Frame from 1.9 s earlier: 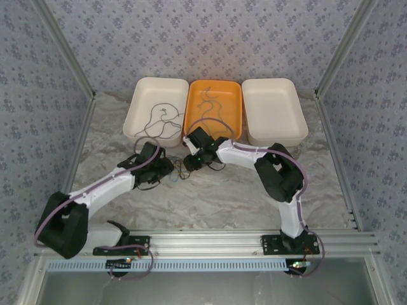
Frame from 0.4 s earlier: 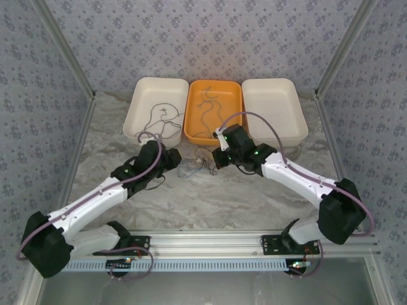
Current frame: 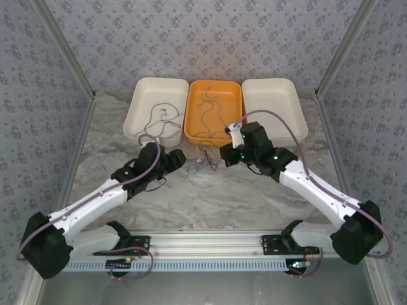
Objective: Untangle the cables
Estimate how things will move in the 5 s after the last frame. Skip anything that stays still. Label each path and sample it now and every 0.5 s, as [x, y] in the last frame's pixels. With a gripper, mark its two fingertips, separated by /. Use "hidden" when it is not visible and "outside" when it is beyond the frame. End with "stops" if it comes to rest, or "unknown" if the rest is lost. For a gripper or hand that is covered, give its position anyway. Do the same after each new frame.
light blue cable: [194, 169] [206, 177] [207, 177] [207, 177] [207, 177] [207, 177] [203, 171] [197, 162] [191, 159] [189, 154] [190, 152]
thin black cable: [209, 156] [223, 154] [245, 166] [247, 168] [244, 171] [244, 171] [242, 172] stops
thin yellow cable: [207, 152] [219, 150] [243, 161] [243, 166] [242, 170] [241, 171] [240, 173] [239, 175] [239, 175] hidden [239, 175]
robot's left gripper: [172, 161]/[183, 155] [179, 180]/[189, 176] [181, 185]/[190, 183] [186, 182]/[194, 180] [182, 166]/[193, 166] [191, 166]/[200, 170] [197, 167]/[198, 167] [181, 153]/[182, 153] [175, 150]/[175, 150] [175, 142]/[176, 142] [178, 140]/[179, 140]
robot's right gripper: [220, 150]/[221, 150] [235, 148]/[235, 148] [256, 163]/[256, 163] [256, 165]/[256, 165] [253, 168]/[254, 168] [252, 168]/[252, 168] [251, 168]/[251, 168] [236, 169]/[248, 169] [213, 175]/[222, 175] [202, 172]/[211, 171] [183, 167]/[194, 165]

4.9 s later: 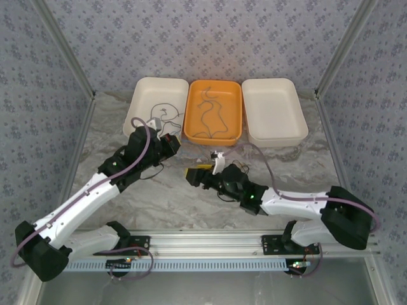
light blue cable: [190, 152] [190, 150] [192, 147] [193, 145] [194, 152] [192, 165] [184, 182] [186, 189] [186, 190] [185, 191] [193, 196]
robot's left gripper: [178, 141]/[178, 140] [179, 140]/[180, 140] [177, 141]/[177, 141] [173, 139]/[174, 139] [175, 153]/[175, 153] [175, 161]/[176, 161] [161, 178]/[161, 178] [160, 178]/[160, 178] [160, 178]/[160, 178] [159, 178]/[160, 178] [158, 184]/[158, 184]
robot's right gripper: [186, 169]/[197, 167] [183, 158]/[195, 156] [199, 147]/[203, 147] [207, 149]/[207, 149] [220, 143]/[220, 142] [218, 151]/[218, 151] [198, 177]/[202, 167] [194, 178]/[206, 173] [197, 195]/[205, 195] [202, 196]/[208, 197] [206, 196]/[208, 196]

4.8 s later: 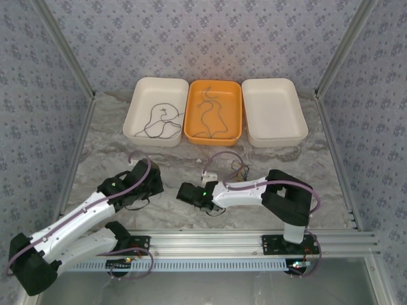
light blue cable: [185, 193] [204, 202] [223, 211] [232, 211] [226, 198] [221, 184] [219, 178] [228, 175] [248, 149] [271, 111] [272, 110]
robot's left gripper: [158, 183]/[158, 183] [158, 184]/[158, 184] [184, 190]/[185, 190] [204, 188]/[204, 188] [205, 157]/[205, 157] [203, 146]/[204, 146] [198, 152]/[198, 152] [193, 157]/[194, 157] [147, 145]/[164, 147] [178, 180]/[191, 182] [184, 180]/[198, 182]
robot's right gripper: [204, 196]/[208, 197] [208, 195]/[209, 195] [265, 121]/[265, 121] [272, 107]/[273, 108] [223, 167]/[236, 163] [205, 159]/[216, 148] [207, 151]/[207, 151] [213, 149]/[213, 149] [245, 119]/[245, 119] [287, 78]/[287, 79] [277, 98]/[286, 104]

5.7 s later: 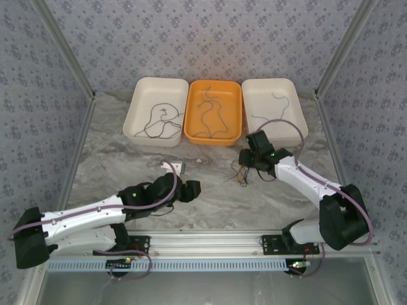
thin black cable: [240, 173] [239, 173] [234, 171] [211, 161] [198, 160] [206, 178] [217, 176] [227, 166] [238, 156] [236, 160] [232, 168]
thin yellow cable: [239, 175] [239, 175] [234, 175] [213, 169] [200, 171] [201, 186] [189, 187] [171, 182] [154, 177] [154, 173] [159, 169]
robot's left gripper: [186, 183]/[199, 184] [191, 186]/[203, 186] [193, 185]/[204, 185] [174, 175]/[185, 172] [175, 181]/[186, 177] [168, 186]/[176, 179] [187, 188]/[198, 182] [202, 188]/[204, 187] [157, 173]/[157, 173] [144, 180]/[145, 180] [154, 164]/[154, 164]
robot's right gripper: [244, 156]/[255, 158] [241, 167]/[248, 167] [229, 159]/[229, 159] [206, 144]/[206, 144] [194, 146]/[194, 146] [209, 172]/[209, 172] [219, 172]/[219, 172] [218, 171]/[218, 171] [246, 149]/[247, 149] [255, 148]/[255, 148] [234, 159]/[234, 159]

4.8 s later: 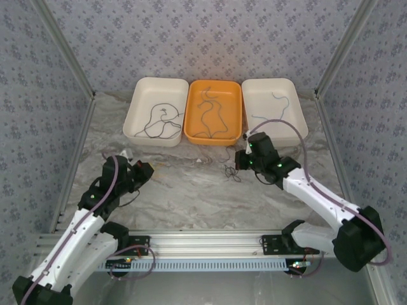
light blue cable: [273, 109] [273, 109] [273, 109] [273, 109] [273, 109] [272, 111] [266, 116] [264, 113] [262, 111] stops
thin yellow cable: [158, 171] [161, 166] [172, 173] [174, 173] [176, 173] stops
robot's left gripper: [152, 168]/[152, 167] [155, 164]/[155, 164] [168, 172]/[168, 172] [172, 171]/[172, 171] stops
robot's right gripper: [238, 156]/[238, 156] [232, 158]/[239, 158] [268, 111]/[278, 118] [265, 111]/[274, 119] [268, 116]/[278, 124] [269, 118]/[277, 125] [271, 122]/[271, 122] [271, 91]/[271, 91] [266, 106]/[275, 110] [267, 116]/[277, 120] [268, 118]/[275, 121]

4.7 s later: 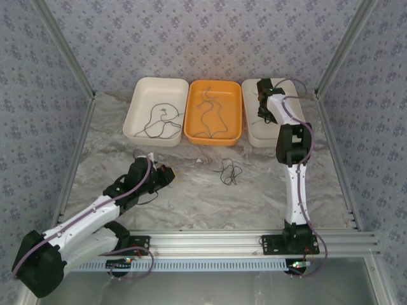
light blue cable: [261, 109] [261, 109] [261, 111] [245, 100] [219, 99] [217, 113] stops
thin yellow cable: [178, 174] [178, 174] [178, 175] [178, 177] [177, 178] [176, 173] [180, 156] [183, 158] [184, 160] stops
robot's left gripper: [174, 172]/[174, 172] [174, 172]/[174, 172] [174, 173]/[174, 173] [175, 175]/[175, 175] [172, 176]/[173, 175] [172, 171]/[172, 171] [173, 152]/[173, 152] [175, 154]/[176, 154] [178, 160]/[178, 160] [178, 162]/[178, 162] [177, 165]/[178, 165]
robot's right gripper: [268, 116]/[278, 120] [270, 118]/[274, 120] [272, 114]/[272, 114] [256, 80]/[256, 80] [227, 92]/[227, 92] [221, 108]/[231, 111] [199, 153]/[210, 157] [195, 153]/[202, 163] [187, 151]/[189, 163] [189, 157]/[189, 157] [198, 144]/[198, 144]

